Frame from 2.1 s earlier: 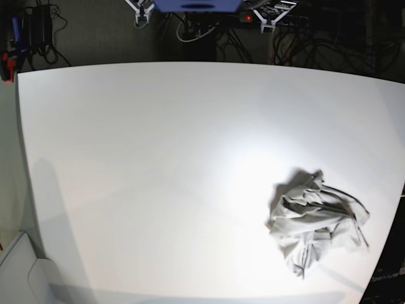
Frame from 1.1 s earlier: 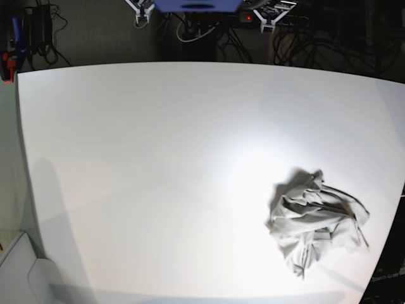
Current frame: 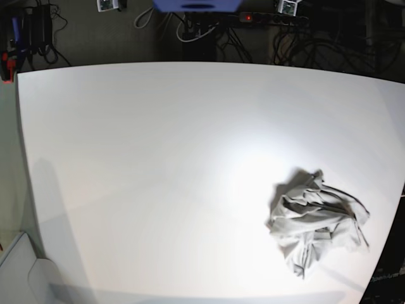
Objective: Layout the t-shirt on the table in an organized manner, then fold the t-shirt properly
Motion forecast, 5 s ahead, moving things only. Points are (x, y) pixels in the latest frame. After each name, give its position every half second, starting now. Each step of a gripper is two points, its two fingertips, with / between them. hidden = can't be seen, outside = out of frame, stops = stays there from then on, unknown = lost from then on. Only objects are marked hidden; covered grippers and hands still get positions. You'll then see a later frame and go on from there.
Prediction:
light grey t-shirt: (315, 220) (315, 220) (315, 220) (315, 220) (315, 220) (315, 220) (315, 220) (315, 220) (315, 220) (315, 221) (313, 232)
robot's left gripper: (275, 9)/(275, 9) (297, 50)/(297, 50) (313, 88)/(313, 88) (351, 146)/(332, 149) (356, 188)/(338, 192) (375, 204)/(358, 208) (368, 221)/(352, 227) (348, 226)/(334, 233) (351, 214)/(335, 227) (343, 209)/(327, 222) (336, 227)/(336, 228)
robot's right gripper: (126, 10)/(125, 10) (123, 51)/(122, 52) (161, 111)/(160, 112) (207, 143)/(204, 144) (230, 168)/(218, 174) (256, 188)/(245, 193) (255, 180)/(244, 185) (251, 178)/(241, 182) (243, 171)/(232, 176) (241, 167)/(230, 171) (237, 157)/(227, 161)

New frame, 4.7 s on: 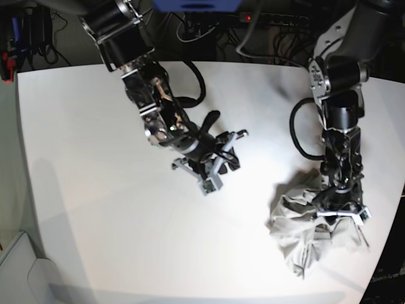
light grey t-shirt: (315, 222) (312, 238) (310, 255) (289, 227) (269, 204) (261, 198) (261, 198) (261, 198) (261, 198) (261, 198) (249, 210)
robot's left gripper: (341, 214)/(328, 224) (324, 242)/(323, 242) outside outside outside (289, 271)/(249, 279) (370, 169)/(341, 188) (398, 130)/(371, 150) (403, 122)/(377, 143) stops
robot's right gripper: (238, 166)/(227, 170) (237, 158)/(227, 162) (228, 157)/(218, 161) (227, 154)/(216, 159) (211, 153)/(201, 156) (215, 156)/(204, 159) (219, 184)/(208, 187) (217, 191)/(207, 194) (222, 196)/(211, 198) (229, 191)/(219, 194) (208, 216)/(207, 217)

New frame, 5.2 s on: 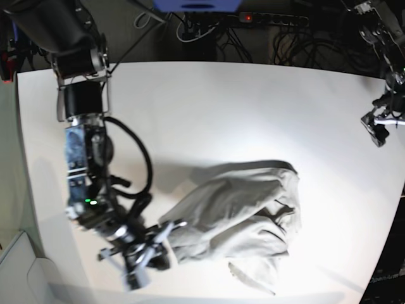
light grey t-shirt: (242, 218) (235, 213) (235, 213) (235, 213) (235, 213) (235, 213) (235, 213) (235, 213) (235, 212) (261, 176) (280, 152)
robot's left gripper: (403, 124)/(377, 145) (402, 135)/(377, 158) (364, 189)/(333, 207) (307, 180)/(278, 197) (296, 181)/(267, 197) (297, 181)/(267, 197) (295, 176)/(270, 194) (295, 176)/(284, 184) (286, 173)/(285, 174) (338, 149)/(337, 150) (348, 113)/(347, 114)
robot's right gripper: (169, 264)/(168, 264) (92, 276)/(91, 276) (155, 210)/(154, 210) (154, 203)/(153, 203) (153, 203)/(152, 203) (152, 203)/(151, 203) (152, 203)/(151, 203) (152, 203)/(151, 203) (152, 197)/(151, 197) (157, 196)/(156, 196) (222, 182)/(221, 183)

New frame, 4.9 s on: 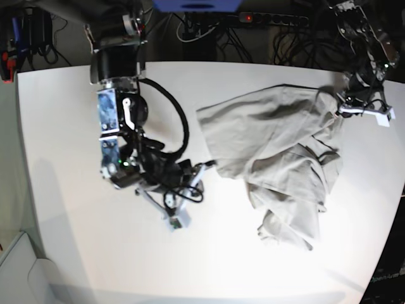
light grey t-shirt: (280, 152) (281, 152) (281, 151) (281, 151) (279, 151) (271, 152) (263, 152) (266, 149) (273, 145) stops
robot's right gripper: (202, 188)/(201, 189) (233, 173)/(232, 174) (257, 191)/(244, 196) (257, 177)/(237, 182) (251, 174)/(232, 178) (260, 149)/(259, 150) (200, 153)/(199, 154) (133, 147)/(132, 146) (226, 183)/(211, 191) (274, 185)/(260, 192) (268, 185)/(255, 191)

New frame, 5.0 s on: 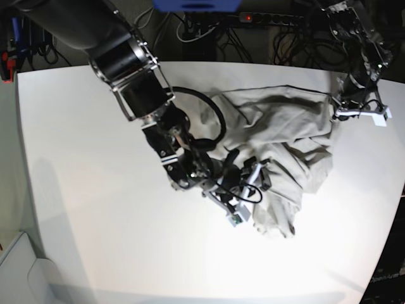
light grey t-shirt: (273, 145) (273, 144) (235, 153) (214, 155) (220, 150) (220, 148) stops
robot's left gripper: (341, 120)/(340, 120) (338, 119)/(337, 119) (331, 118)/(330, 119) (327, 124)/(326, 124) (329, 123)/(328, 124) (328, 112)/(327, 113) (329, 99)/(317, 107) (360, 154)/(343, 157) (321, 168)/(303, 168) (313, 153)/(295, 150) (302, 153)/(294, 152)
robot's right gripper: (268, 185)/(255, 191) (265, 173)/(263, 174) (151, 207)/(150, 207) (95, 161)/(94, 160) (86, 178)/(75, 173) (153, 169)/(140, 169) (162, 157)/(150, 156) (152, 158)/(140, 159) (167, 143)/(167, 143) (184, 138)/(182, 138) (183, 137)/(182, 137)

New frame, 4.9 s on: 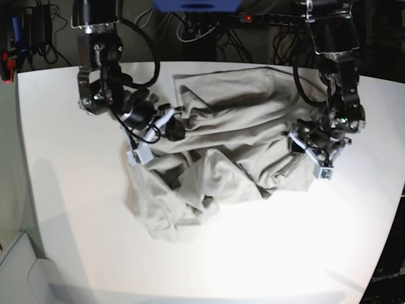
light grey t-shirt: (220, 146) (221, 147) (233, 152) (239, 148) (242, 148) (242, 148) (246, 145) (268, 140) (285, 136) stops
robot's left gripper: (307, 155)/(290, 153) (306, 172)/(305, 172) (322, 219)/(321, 219) (347, 221)/(346, 222) (356, 208)/(339, 219) (300, 164)/(289, 170) (298, 131)/(296, 131) (343, 111)/(340, 112) stops
robot's right gripper: (183, 137)/(182, 138) (197, 123)/(196, 123) (195, 120)/(194, 120) (190, 119)/(189, 119) (190, 119)/(189, 119) (178, 134)/(177, 135) (167, 167)/(166, 167) (170, 191)/(165, 192) (220, 181)/(209, 189) (199, 206)/(184, 211) (183, 197)/(166, 201)

